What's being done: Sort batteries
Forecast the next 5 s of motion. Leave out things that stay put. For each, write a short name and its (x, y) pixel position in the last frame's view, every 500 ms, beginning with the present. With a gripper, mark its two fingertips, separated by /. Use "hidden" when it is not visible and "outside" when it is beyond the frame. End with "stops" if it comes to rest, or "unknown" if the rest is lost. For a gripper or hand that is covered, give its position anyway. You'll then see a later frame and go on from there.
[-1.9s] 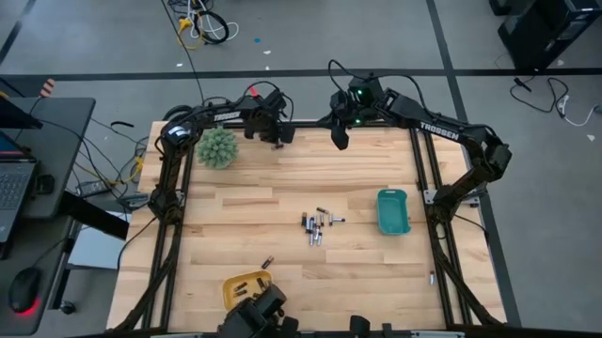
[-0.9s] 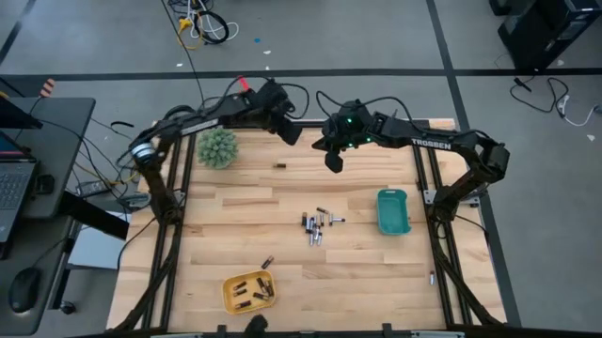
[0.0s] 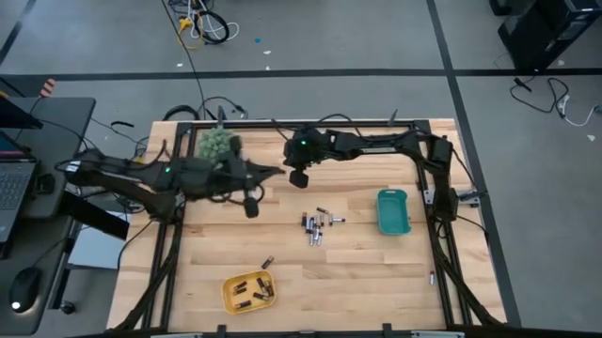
robot's left gripper: (279, 170)/(279, 170) (254, 162)/(254, 162) (228, 152)/(228, 152) (222, 162)/(222, 162) (224, 169)/(224, 169) stops
robot's right gripper: (283, 165)/(283, 165) (284, 168)/(285, 167) (281, 175)/(282, 169) (281, 173)/(282, 167) (279, 173)/(280, 166) (278, 172)/(280, 166) (281, 175)/(282, 168) (283, 179)/(283, 174) (283, 184)/(282, 183) (283, 182)/(283, 181) (279, 203)/(278, 202)

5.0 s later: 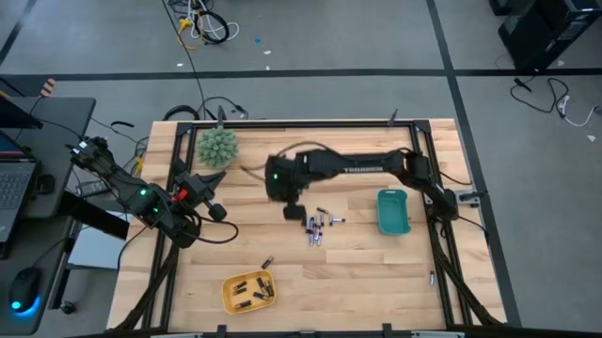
black and copper battery: hidden (247, 264) (255, 281) (254, 282) (252, 287) (250, 292) (250, 290) (250, 290) (250, 290) (248, 290) (242, 292)
robot's left gripper: (226, 172)/(226, 172) (229, 181)/(229, 181) (231, 189)/(231, 189) (232, 189)/(232, 189) (232, 190)/(232, 190) (236, 214)/(236, 214) (237, 228)/(237, 228) (228, 260)/(228, 260) (233, 293)/(233, 293) (227, 300)/(227, 300) (220, 288)/(220, 288)
robot's right gripper: (279, 203)/(278, 202) (253, 264)/(252, 262) (260, 283)/(260, 282) (259, 285)/(259, 282) (262, 286)/(260, 278) (286, 277)/(285, 272) (290, 276)/(290, 275) (292, 277)/(292, 277) (291, 276)/(291, 276) stops

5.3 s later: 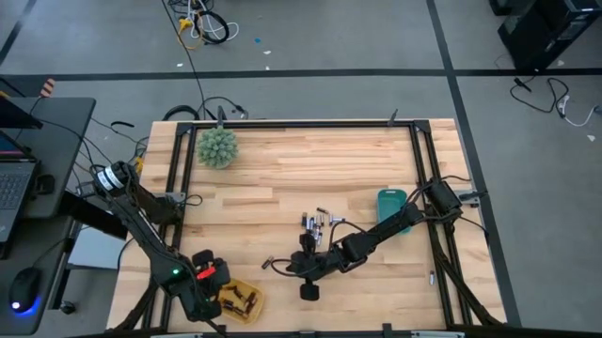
yellow tray with batteries: (238, 300) (240, 299) (240, 300) (240, 298) (240, 291) (239, 285) stops
robot's left gripper: (220, 289)/(220, 289) (225, 295)/(225, 295) (249, 289)/(249, 289) (248, 288)/(248, 288) (243, 278)/(243, 278) (239, 273)/(239, 273) (244, 274)/(244, 274) (249, 264)/(249, 264) (251, 258)/(251, 258) stops
robot's right gripper: (287, 270)/(287, 270) (285, 268)/(285, 268) (285, 268)/(285, 268) (285, 268)/(285, 268) (285, 268)/(285, 268) (283, 264)/(283, 264) (274, 259)/(274, 254) (268, 263)/(268, 257) stops

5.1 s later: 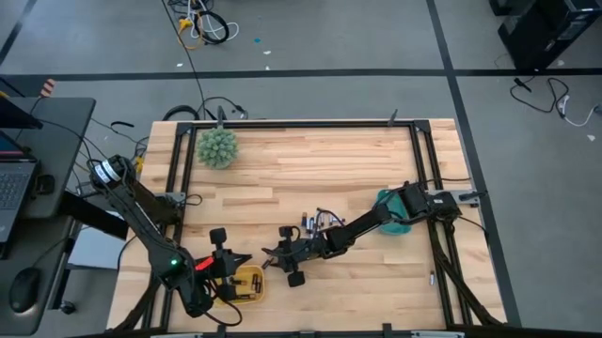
black and copper battery: (267, 262) (267, 262) (265, 261) (269, 258) (272, 254) (276, 251) (276, 251) (276, 251) (276, 251) (275, 251) hidden
robot's left gripper: (251, 256)/(251, 257) (251, 256)/(251, 256) (251, 256)/(251, 256) (253, 258)/(253, 258) (258, 248)/(259, 250) (273, 248)/(275, 259) (277, 244)/(279, 256) (278, 245)/(281, 257) (279, 246)/(281, 257) (280, 248)/(280, 250) (239, 291)/(238, 294)
robot's right gripper: (270, 265)/(269, 256) (271, 263)/(270, 257) (272, 261)/(272, 260) (282, 238)/(282, 237) (286, 241)/(285, 239) (284, 251)/(284, 249) (284, 251)/(284, 249) (284, 251)/(284, 249) (284, 251)/(284, 249) (284, 251)/(284, 247) (289, 250)/(290, 242)

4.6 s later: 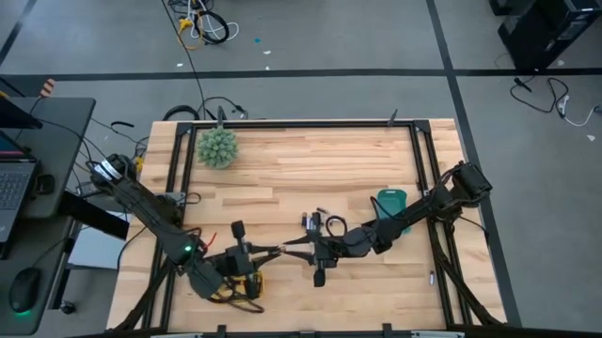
robot's left gripper: (277, 251)/(277, 253) (230, 290)/(230, 293) (221, 291)/(221, 293) (223, 287)/(224, 296) (234, 277)/(235, 285) (250, 254)/(252, 262) stops
robot's right gripper: (285, 252)/(285, 245) (289, 250)/(290, 242) (289, 249)/(290, 241) (289, 247)/(289, 239) (291, 229)/(293, 222) (304, 210)/(306, 204) (331, 208)/(331, 202) (328, 212)/(329, 206) (326, 216)/(326, 209) (326, 212)/(326, 210) (322, 206)/(322, 206)

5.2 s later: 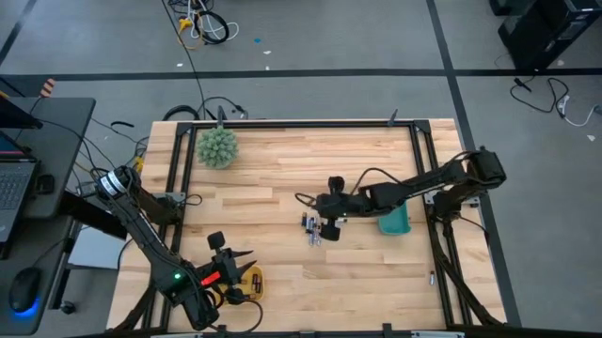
robot's left gripper: (253, 252)/(255, 260) (253, 252)/(256, 260) (254, 248)/(257, 256) (266, 236)/(269, 244) (241, 221)/(245, 230) (236, 223)/(239, 232) stops
robot's right gripper: (313, 209)/(313, 209) (306, 196)/(306, 196) (304, 202)/(305, 201) (292, 182)/(292, 181) (284, 180)/(284, 180) (286, 185)/(286, 185) (287, 167)/(287, 167) (293, 178)/(293, 178) (285, 187)/(285, 186) (282, 192)/(284, 186) (284, 192)/(288, 185)

